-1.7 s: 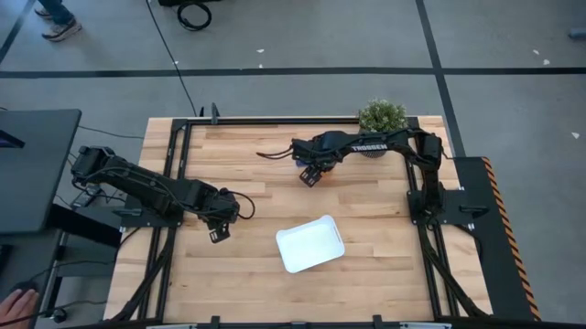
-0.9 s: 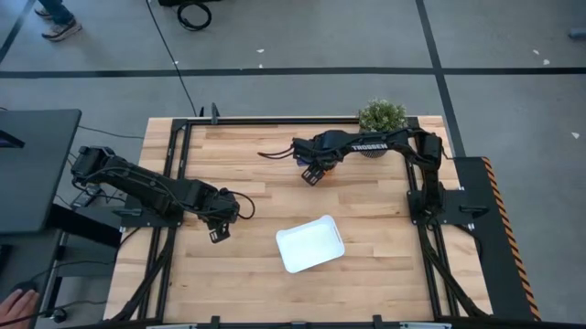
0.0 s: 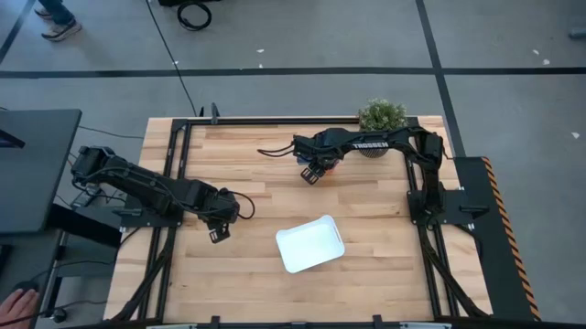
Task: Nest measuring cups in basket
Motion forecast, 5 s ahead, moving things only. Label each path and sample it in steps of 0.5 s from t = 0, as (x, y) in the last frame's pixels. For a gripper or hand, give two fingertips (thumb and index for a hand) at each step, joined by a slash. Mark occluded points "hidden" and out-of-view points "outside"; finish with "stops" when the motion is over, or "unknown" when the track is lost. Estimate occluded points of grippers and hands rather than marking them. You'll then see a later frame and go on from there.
blue measuring cup: (312, 162) (313, 161) (314, 160) (313, 160) (310, 164) (321, 169) (332, 174) stops
human hand: (5, 303)/(20, 290) (5, 304)/(20, 291) (5, 304)/(19, 292) (3, 312)/(16, 301) (6, 316)/(24, 305) (6, 315)/(23, 304) (5, 314)/(21, 303) (3, 309)/(16, 300) (1, 304)/(10, 296) (1, 301)/(11, 292) (1, 301)/(13, 292)
robot's left gripper: (219, 217)/(221, 222) (219, 217)/(221, 222) (219, 217)/(221, 222) (219, 217)/(221, 222) (219, 217)/(221, 222) (217, 217)/(218, 221) (212, 216)/(214, 220) (217, 200)/(217, 200) (222, 180)/(222, 180) stops
robot's right gripper: (319, 172)/(324, 167) (320, 171)/(323, 168) (320, 171)/(323, 168) (320, 172)/(323, 169) (315, 173)/(319, 168) (314, 170)/(320, 164) (312, 179)/(315, 175) (324, 181)/(324, 181) (331, 162)/(332, 159) (315, 164)/(314, 155) (313, 160)/(308, 151)

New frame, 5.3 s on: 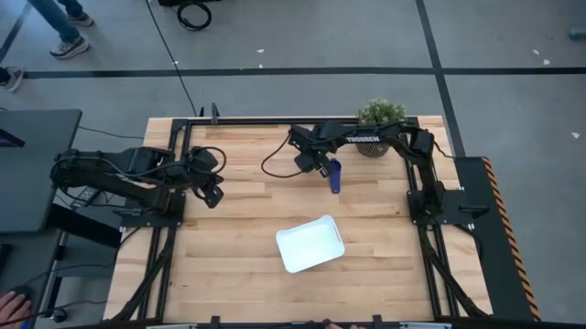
green measuring cup: hidden hidden hidden hidden hidden (285, 160) (284, 167) (283, 180) (284, 187) (288, 191) (291, 190)
orange-red measuring cup: hidden hidden hidden hidden hidden (287, 156) (286, 165) (284, 179) (285, 187) (289, 192) (292, 190)
robot's left gripper: (223, 180)/(223, 180) (223, 180)/(223, 180) (224, 180)/(224, 180) (224, 180)/(224, 180) (224, 183)/(224, 183) (224, 184)/(224, 184) (221, 188)/(222, 189) stops
robot's right gripper: (314, 163)/(308, 155) (312, 163)/(307, 154) (315, 165)/(312, 161) (306, 163)/(304, 159) (285, 151)/(285, 147) (272, 152)/(273, 149) (259, 156)/(261, 156) (258, 168)/(259, 169) (267, 175)/(269, 177) (273, 179)/(275, 180) (273, 179)/(277, 181)

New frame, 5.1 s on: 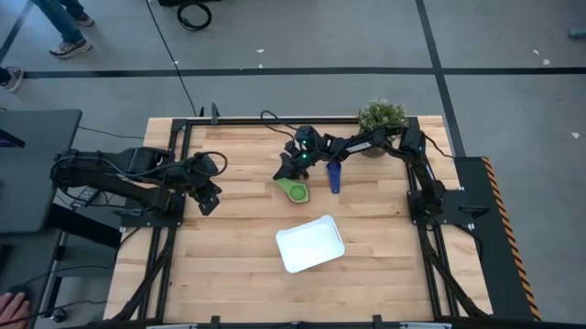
robot's right gripper: (273, 178)/(277, 181) (271, 167)/(274, 170) (275, 168)/(279, 169) (278, 166)/(281, 167) (282, 161)/(283, 162) (302, 158)/(301, 157) (329, 160)/(329, 159) (336, 168)/(336, 168) (340, 178)/(339, 173) (339, 183)/(338, 175) (340, 172)/(334, 166)

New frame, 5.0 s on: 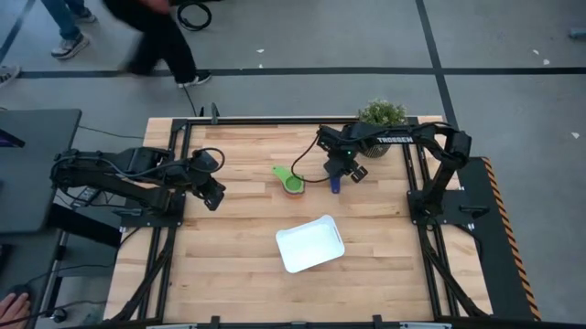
blue measuring cup: (334, 175) (334, 175) (334, 175) (332, 175) (326, 169) (312, 166) (296, 162) hidden hidden hidden hidden
robot's right gripper: (340, 172)/(334, 166) (346, 173)/(339, 167) (341, 173)/(335, 167) (340, 176)/(334, 171) (334, 173)/(334, 172) (327, 172)/(327, 171) (298, 179)/(298, 178) (284, 184)/(284, 184) (283, 185)/(284, 185) (289, 185)/(290, 185) (288, 188)/(290, 186)

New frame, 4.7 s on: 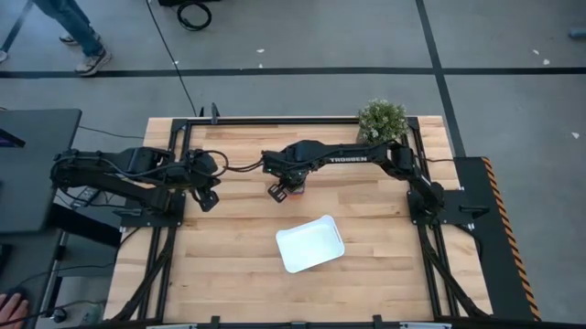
robot's left gripper: (220, 182)/(220, 182) (220, 182)/(220, 182) (220, 182)/(220, 183) (223, 186)/(223, 186) (246, 190)/(246, 191) (256, 186)/(256, 187) (263, 186)/(263, 186) (267, 187)/(266, 190) (267, 188)/(266, 191) (270, 188)/(269, 190) (276, 186)/(275, 189)
robot's right gripper: (289, 187)/(289, 187) (287, 186)/(290, 184) (285, 202)/(287, 200) (313, 198)/(313, 197) (324, 176)/(324, 176) (344, 149)/(344, 149) (357, 146)/(357, 146) (356, 148)/(357, 147) (340, 140)/(341, 139) (337, 145)/(338, 144) (349, 159)/(349, 158)

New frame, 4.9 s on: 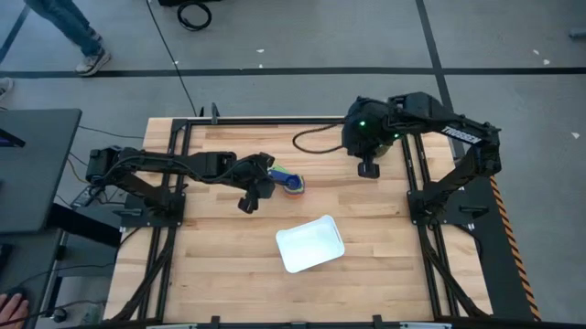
robot's left gripper: (275, 186)/(273, 189) (279, 184)/(278, 187) (278, 185)/(277, 188) (278, 185)/(277, 188) (278, 186)/(277, 189) (277, 188)/(275, 191) (284, 190)/(283, 192) (283, 188)/(282, 190) (283, 190)/(282, 193) (286, 185)/(280, 197) (293, 181)/(281, 198)
robot's right gripper: (348, 155)/(348, 154) (346, 167)/(346, 165) (339, 165)/(339, 163) (335, 163)/(335, 162) (334, 163)/(334, 162) (331, 162)/(331, 160) (311, 151)/(311, 149) (290, 129)/(290, 127) (284, 112)/(285, 110) stops

